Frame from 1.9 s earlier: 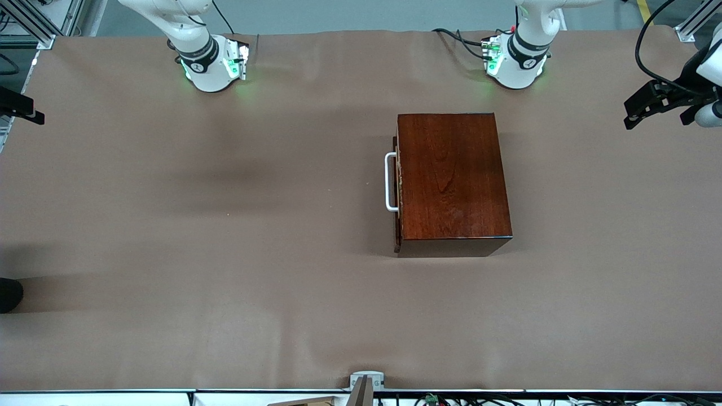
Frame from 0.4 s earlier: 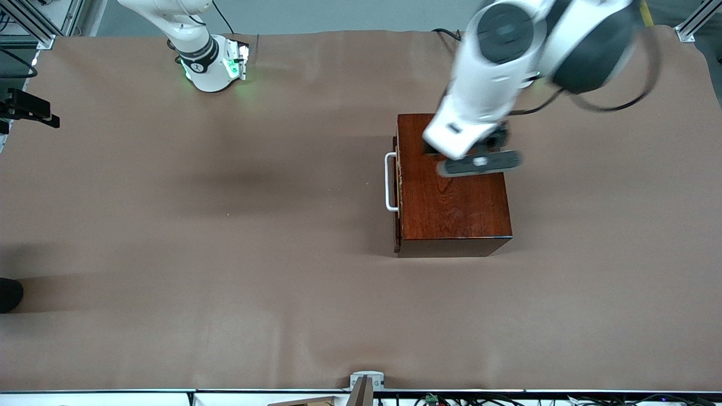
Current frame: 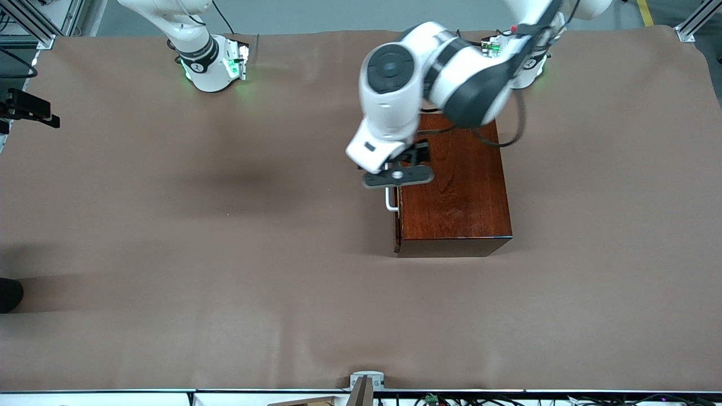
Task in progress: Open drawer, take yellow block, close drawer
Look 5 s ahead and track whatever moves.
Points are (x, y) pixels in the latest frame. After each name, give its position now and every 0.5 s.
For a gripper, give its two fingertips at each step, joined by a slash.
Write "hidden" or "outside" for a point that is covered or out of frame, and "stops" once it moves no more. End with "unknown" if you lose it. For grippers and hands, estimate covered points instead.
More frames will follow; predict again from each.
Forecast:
wooden drawer with white handle: (438, 184) (438, 184) (438, 184) (436, 184) (425, 184) (409, 184) (409, 184) (408, 184) (405, 184) (397, 184) (389, 184)
robot's left gripper: (373, 171)/(411, 166) (352, 177)/(385, 173) (359, 183)/(389, 178) (362, 184)/(390, 180) (344, 188)/(373, 180) (330, 192)/(360, 181) (328, 192)/(357, 181) (328, 192)/(357, 181) (329, 193)/(358, 181) (311, 191)/(341, 179) (309, 190)/(339, 178)

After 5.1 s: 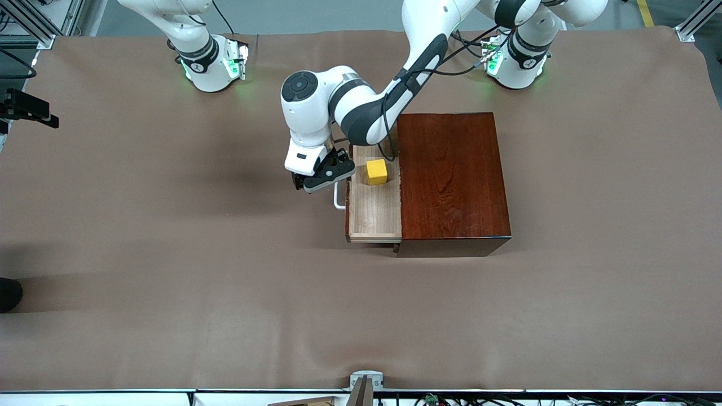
robot's left gripper: (309, 190)/(339, 177) (311, 187)/(342, 173) (361, 180)/(398, 165) (432, 167)/(476, 155) (538, 141)/(589, 137) (604, 137)/(656, 133) (612, 139)/(664, 136) (611, 140)/(664, 138) (604, 143)/(657, 142) stops
robot's right gripper: (9, 129)/(56, 124) (10, 128)/(57, 123) (44, 122)/(87, 128) (104, 117)/(143, 134) (155, 132)/(184, 162) (208, 133)/(234, 164) (254, 139)/(270, 174) (308, 148)/(314, 185) (348, 158)/(351, 193) (365, 158)/(368, 191) (371, 161)/(373, 192)

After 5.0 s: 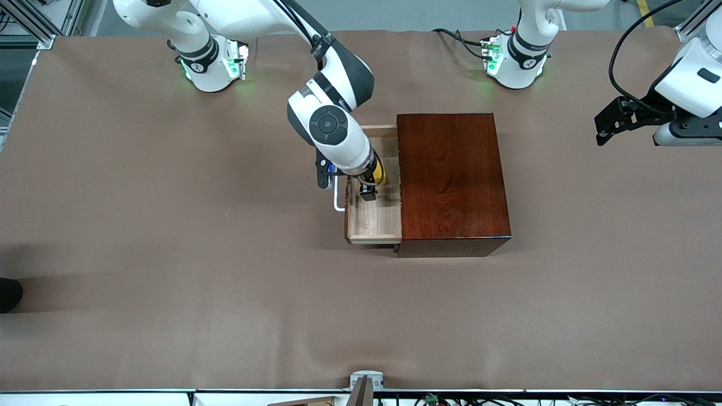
yellow block: (375, 173) (377, 180) (364, 181) (344, 184) (298, 187) (235, 189) (190, 201) (159, 211) (142, 217) (140, 220) (148, 220)
robot's left gripper: (600, 142)/(653, 142) (598, 141)/(651, 141) (595, 142)/(647, 142) (599, 142)/(652, 142) (588, 143)/(639, 144) (530, 146)/(577, 149) (448, 162)/(493, 164) (362, 176)/(400, 168) (318, 189)/(352, 177) (302, 195)/(333, 182) (294, 197)/(323, 183)
robot's right gripper: (371, 161)/(373, 192) (374, 171)/(375, 189) (363, 173)/(364, 192) (339, 173)/(339, 194) (294, 176)/(297, 199) (226, 180)/(234, 201) (168, 192)/(182, 208) (146, 208)/(162, 218) (124, 217)/(141, 221) (125, 220)/(142, 223) (133, 219)/(150, 222)

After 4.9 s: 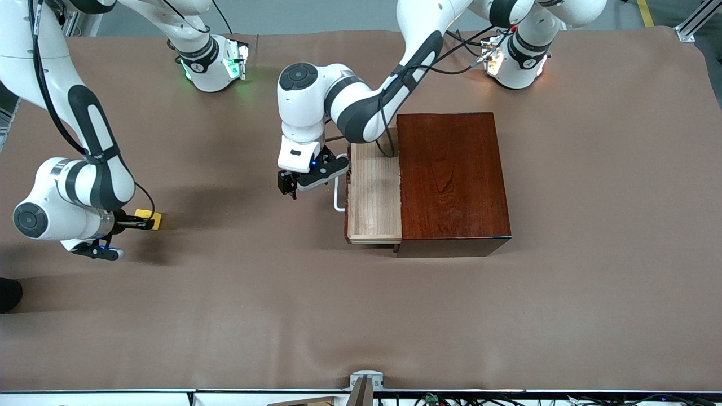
wooden drawer with white handle: (388, 184) (388, 184) (390, 184) (410, 184) (429, 184) (438, 184) stops
robot's left gripper: (294, 196)/(323, 182) (295, 197)/(324, 182) (307, 195)/(333, 178) (328, 200)/(351, 180) (352, 204)/(373, 181) (361, 206)/(381, 182) (351, 209)/(373, 186) (327, 204)/(351, 184) (323, 203)/(348, 183) (339, 193)/(369, 172) (416, 203)/(455, 181)
robot's right gripper: (133, 219)/(150, 222) (126, 219)/(154, 223) (108, 219)/(138, 224) (83, 209)/(118, 214) (55, 187)/(95, 191) (52, 149)/(96, 155) (55, 132)/(100, 140) (54, 131)/(99, 138) (39, 132)/(86, 138) (25, 129)/(72, 133) (26, 127)/(74, 132)

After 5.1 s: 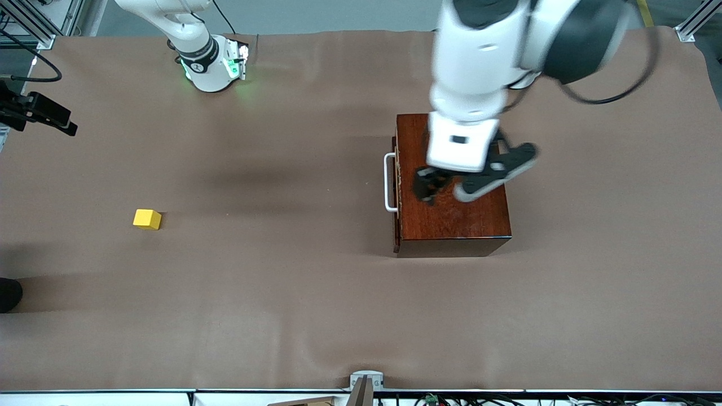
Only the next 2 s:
robot's left gripper: (430, 203)/(469, 181) (520, 207)/(567, 190) (585, 202)/(634, 190) (625, 172)/(675, 166) (612, 147)/(660, 144)

